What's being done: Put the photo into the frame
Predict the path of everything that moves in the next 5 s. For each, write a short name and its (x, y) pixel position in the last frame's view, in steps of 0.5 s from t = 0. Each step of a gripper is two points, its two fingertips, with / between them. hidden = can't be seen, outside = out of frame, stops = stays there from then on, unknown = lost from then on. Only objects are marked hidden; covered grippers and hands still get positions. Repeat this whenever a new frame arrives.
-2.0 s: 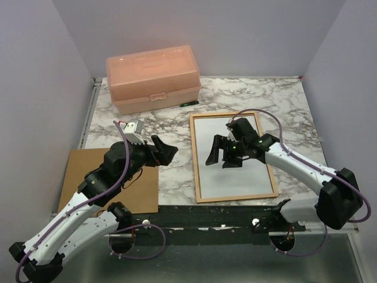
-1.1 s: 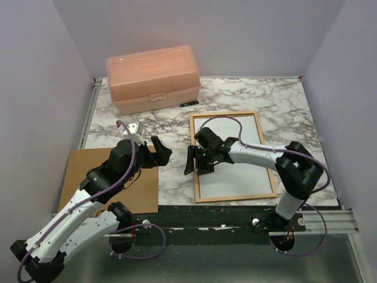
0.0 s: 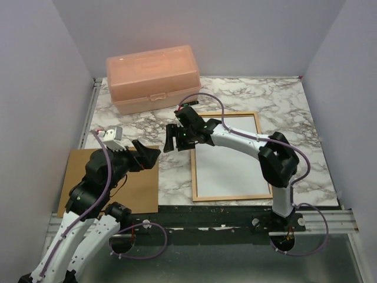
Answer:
brown backing board: (111, 179) (111, 179) (111, 178) (116, 176) (126, 171) (134, 166) (130, 167) (140, 164) (154, 162) (158, 163) (153, 163)
wooden picture frame with white sheet: (228, 154) (228, 154) (228, 154) (228, 154) (228, 154) (228, 154) (228, 154) (233, 154) (243, 153) stops
robot's left gripper: (141, 151)/(159, 150) (137, 148)/(155, 148) (137, 147)/(156, 148) (138, 147)/(157, 148) (139, 148)/(158, 148) (143, 155)/(163, 152) (136, 172)/(154, 164) (137, 173)/(155, 164) (136, 177)/(153, 166) (129, 181)/(146, 169) (126, 187)/(142, 173)
robot's right gripper: (164, 151)/(178, 150) (143, 142)/(155, 140) (142, 146)/(153, 144) (150, 151)/(161, 148) (165, 155)/(177, 152) (170, 156)/(184, 153) (164, 155)/(178, 152) (175, 161)/(190, 158) (189, 172)/(204, 170) (192, 173)/(208, 172) (187, 166)/(203, 165)

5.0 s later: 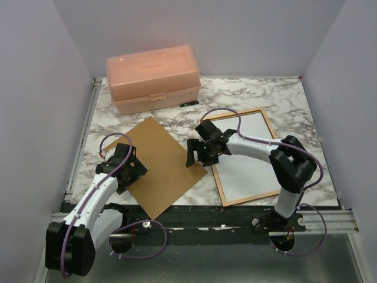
brown backing board: (153, 163) (153, 163) (162, 163) (167, 164) (167, 164) (169, 164) (171, 164) (181, 164) (194, 166) (197, 167) (195, 163)
robot's left gripper: (126, 187)/(142, 173) (126, 189)/(143, 176) (128, 189)/(146, 177) (128, 189)/(146, 177) (130, 187)/(147, 177) (137, 180)/(153, 170) (139, 179)/(154, 169) (148, 176)/(163, 169) (162, 175)/(178, 169) stops
robot's right gripper: (187, 166)/(203, 165) (185, 165)/(200, 164) (195, 177)/(210, 176) (189, 169)/(205, 167) (192, 162)/(209, 162) (189, 162)/(205, 162) (191, 164)/(206, 164) (201, 166)/(217, 167) (218, 171)/(237, 172) (218, 170)/(234, 174) (215, 163)/(229, 167)

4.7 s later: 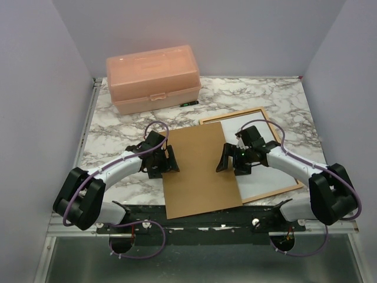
brown backing board: (197, 167) (194, 161) (193, 158) (194, 154) (201, 145) (209, 136) (207, 139) (201, 143) (195, 147) (184, 150) (182, 153)
robot's left gripper: (163, 176)/(179, 170) (162, 175)/(177, 170) (165, 173)/(180, 167) (167, 172)/(182, 166) (169, 163)/(184, 158) (164, 153)/(180, 148) (163, 156)/(180, 150) (163, 155)/(180, 148) (166, 151)/(180, 144) (169, 153)/(182, 146) (167, 158)/(178, 152)
robot's right gripper: (217, 170)/(232, 174) (212, 155)/(224, 159) (210, 150)/(219, 155) (210, 156)/(212, 157) (212, 140)/(213, 140) (220, 134)/(221, 134) (213, 138)/(214, 138) (193, 142)/(209, 139) (179, 145)/(197, 143) (179, 145)/(196, 143) (184, 147)/(202, 146)

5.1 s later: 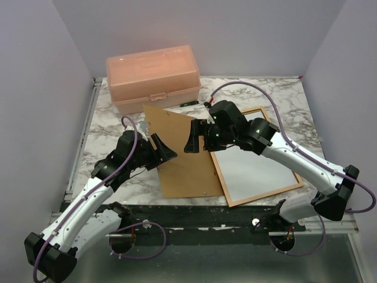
brown backing board: (182, 153) (181, 151) (172, 145) (161, 139) (153, 138) (150, 138) (141, 140) (137, 140) (138, 142) (142, 143) (147, 144)
wooden picture frame with white sheet: (248, 153) (248, 153) (248, 153) (248, 153) (246, 154) (237, 161) (224, 165) (215, 165) stops
robot's left gripper: (166, 160)/(176, 154) (168, 158)/(171, 156) (163, 156)/(164, 156) (146, 151)/(147, 151) (138, 154)/(138, 153) (136, 153)/(137, 153) (129, 155)/(129, 155) (126, 156)/(126, 156) (123, 157)/(123, 157) (122, 157)/(123, 157) (134, 157)/(134, 157)
robot's right gripper: (185, 149)/(203, 147) (194, 157)/(214, 156) (204, 165)/(224, 164) (213, 175)/(229, 175) (210, 179)/(221, 179) (197, 185)/(206, 184) (182, 188)/(189, 187) (172, 187)/(181, 187) (176, 181)/(192, 179) (219, 159)/(236, 162) (240, 154)/(258, 160)

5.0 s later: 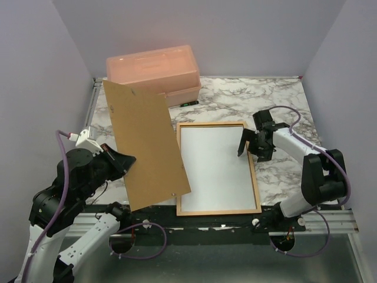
brown backing board: (147, 144) (159, 148) (167, 151) (174, 153) (182, 155) (188, 156) (191, 157) stops
wooden picture frame with white sheet: (215, 165) (211, 165) (203, 165) (202, 165) (201, 165) (200, 165) (200, 164) (199, 164) (197, 163) stops
robot's left gripper: (134, 157)/(134, 157) (147, 158)/(148, 158) (152, 158)/(152, 158) (159, 157)/(159, 157) (166, 157)/(166, 157) (170, 158)/(170, 158) (172, 158)/(172, 158) (174, 158)/(174, 157) stops
robot's right gripper: (240, 155)/(258, 160) (232, 159)/(249, 165) (224, 160)/(240, 166) (222, 155)/(238, 160) (223, 151)/(239, 157) (224, 158)/(240, 165) (223, 161)/(239, 168) (222, 160)/(237, 168) (220, 160)/(235, 167) (220, 160)/(234, 167) (218, 158)/(232, 166)

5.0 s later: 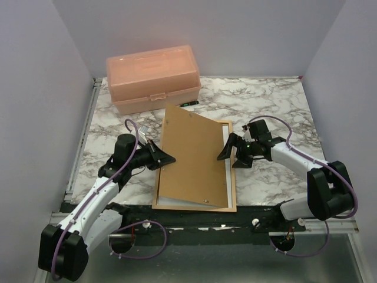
robot's left gripper: (175, 158)/(175, 158) (178, 159)/(178, 159) (178, 160)/(179, 159) (178, 159)/(178, 158) (178, 156)/(178, 156) (172, 164)/(176, 162) (165, 173)/(178, 170) (157, 173)/(175, 171) (151, 173)/(171, 172) (150, 174)/(171, 172) (147, 177)/(166, 171)
robot's right gripper: (218, 158)/(233, 166) (218, 159)/(231, 166) (224, 157)/(239, 164) (219, 158)/(233, 164) (219, 156)/(232, 162) (218, 156)/(231, 162) (216, 157)/(229, 162) (214, 160)/(226, 164) (214, 161)/(227, 166) (217, 163)/(231, 168) (217, 173)/(233, 175)

